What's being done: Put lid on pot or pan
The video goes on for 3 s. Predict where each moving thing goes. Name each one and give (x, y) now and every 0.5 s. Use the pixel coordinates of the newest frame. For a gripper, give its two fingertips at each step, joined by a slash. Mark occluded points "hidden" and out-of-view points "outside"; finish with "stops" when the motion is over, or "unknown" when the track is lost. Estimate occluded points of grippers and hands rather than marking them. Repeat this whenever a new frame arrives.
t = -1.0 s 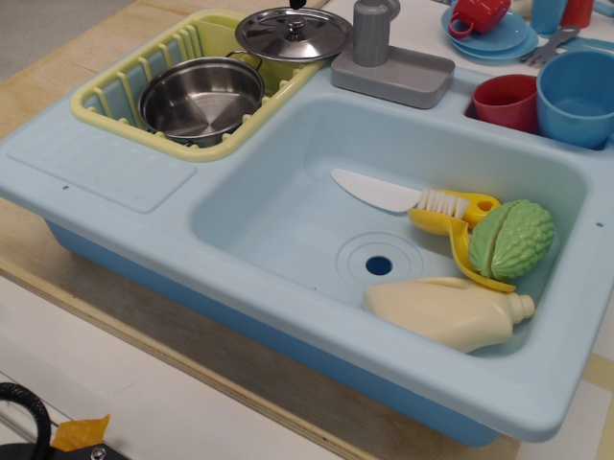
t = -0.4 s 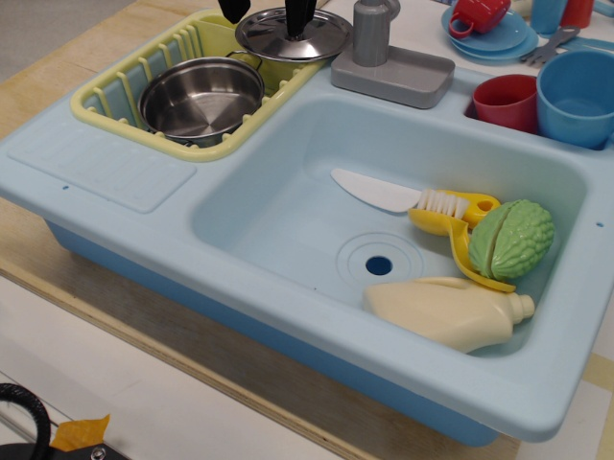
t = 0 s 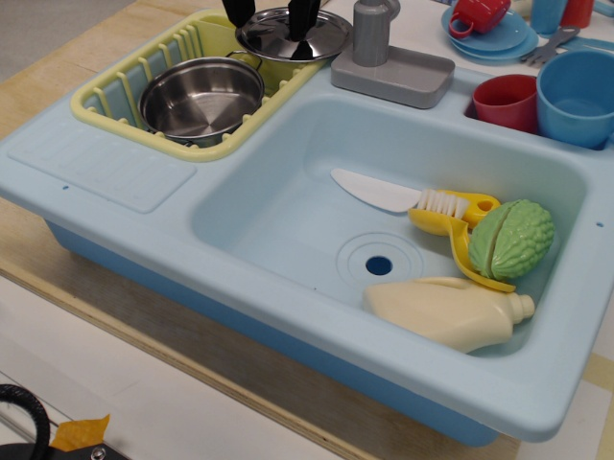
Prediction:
steel pot lid: (294, 34) (294, 33) (289, 34) (272, 38) (221, 33) (199, 69) (195, 64)
black robot gripper: (240, 27)/(298, 39) (257, 21)/(308, 33) (274, 27)/(301, 31) (258, 32)/(283, 36) (207, 26)/(234, 30) (185, 66)/(212, 69) (181, 59)/(207, 62)

